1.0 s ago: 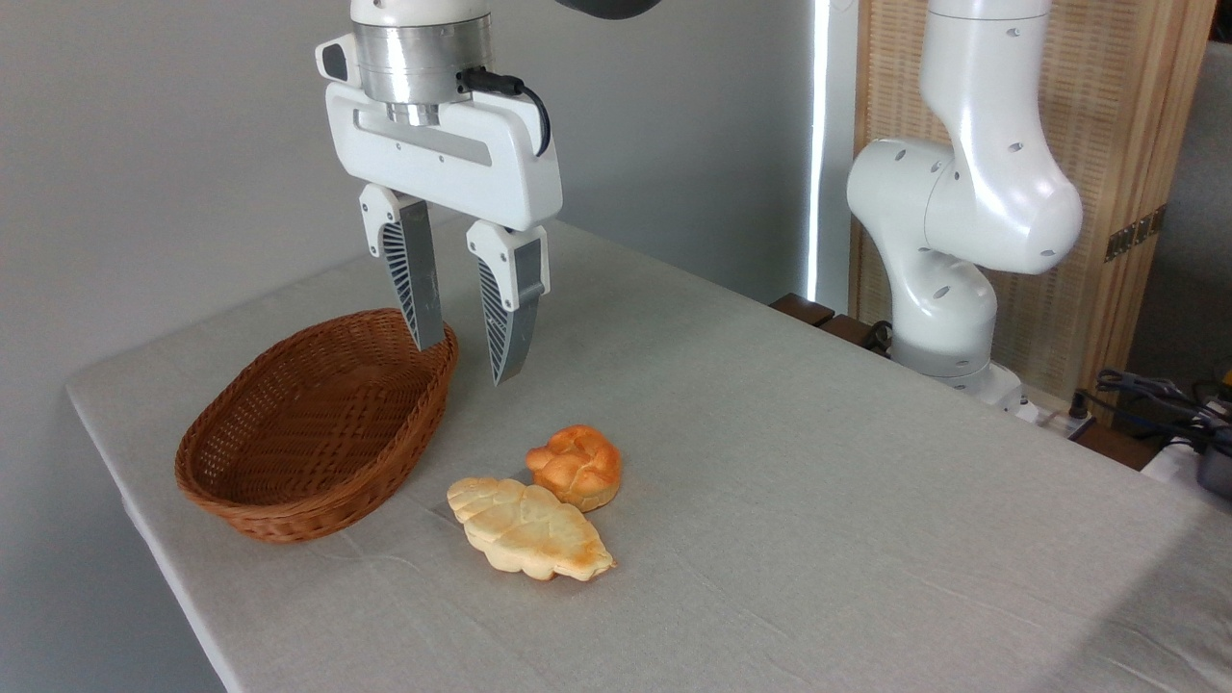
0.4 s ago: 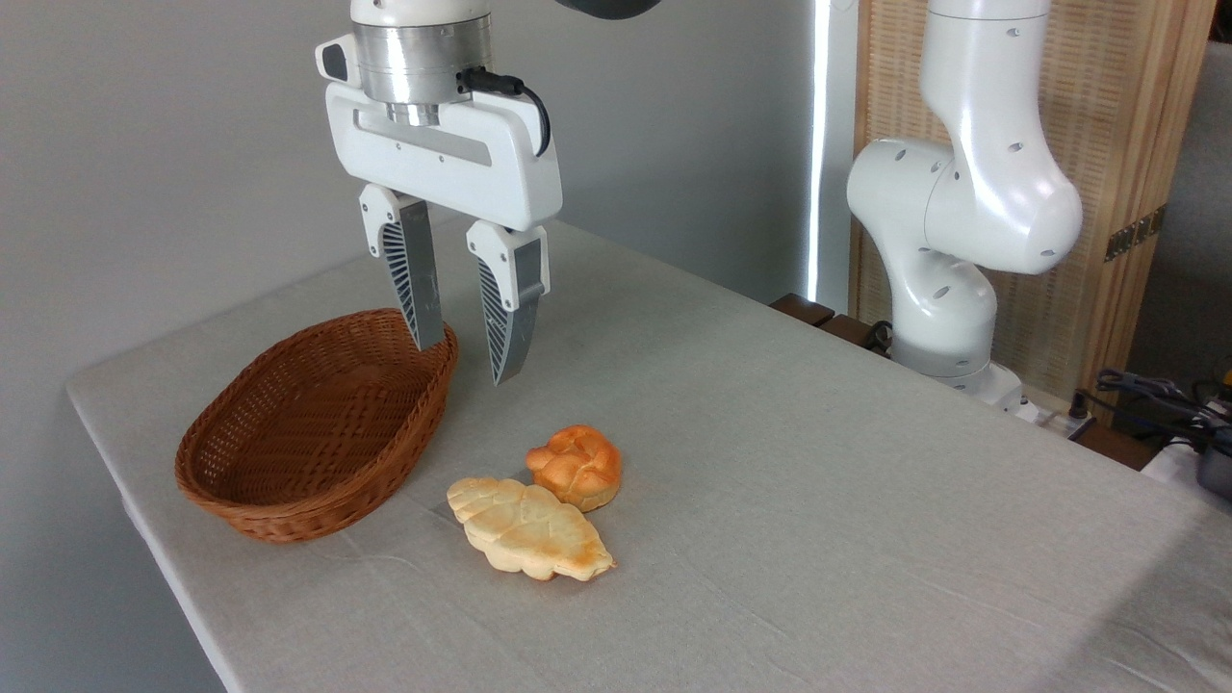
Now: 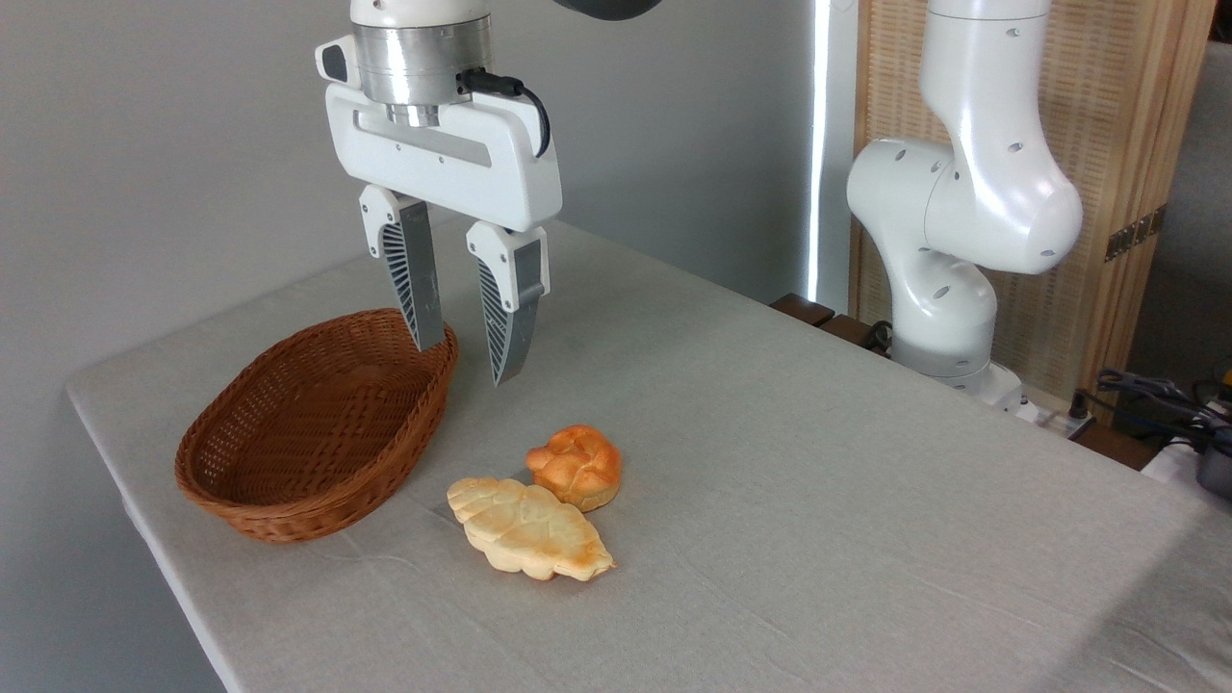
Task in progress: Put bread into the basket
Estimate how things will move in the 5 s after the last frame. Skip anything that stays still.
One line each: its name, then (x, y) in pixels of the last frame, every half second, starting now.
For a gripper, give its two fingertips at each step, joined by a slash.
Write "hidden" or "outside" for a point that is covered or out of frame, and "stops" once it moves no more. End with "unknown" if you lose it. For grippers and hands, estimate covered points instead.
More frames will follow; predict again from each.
round orange bread roll: (576, 468) (576, 468) (576, 468) (576, 468) (576, 468) (576, 468) (572, 466) (569, 464) (558, 457) (520, 434) (481, 410)
robot gripper: (427, 348)/(502, 381) (427, 348)/(502, 381) (427, 350)/(502, 383) (427, 350)/(502, 383) (430, 354)/(505, 387) (437, 364)/(510, 397) (473, 397)/(539, 430) (508, 430)/(568, 463) (530, 451)/(583, 483) (494, 426)/(542, 456) (457, 401)/(501, 429)

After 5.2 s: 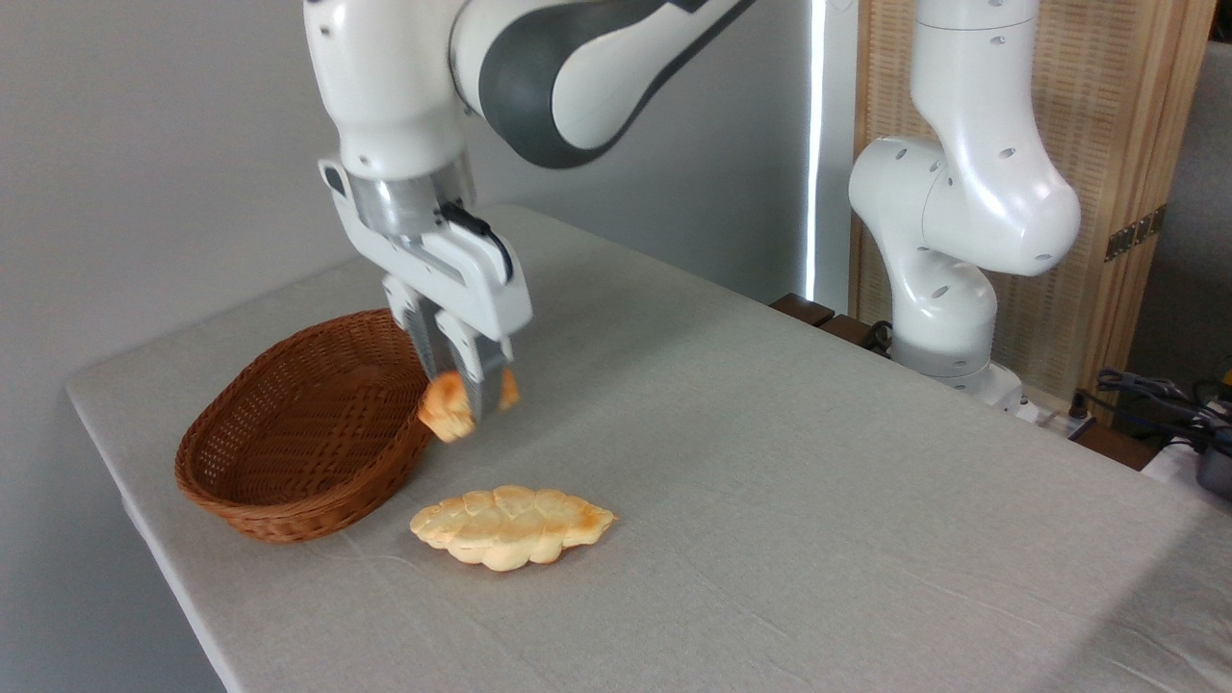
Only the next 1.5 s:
round orange bread roll: (466, 400) (346, 356) (345, 406) (337, 445)
robot gripper: (443, 391)/(485, 418) (323, 352)/(368, 379) (346, 356)/(405, 390) (389, 341)/(449, 373)

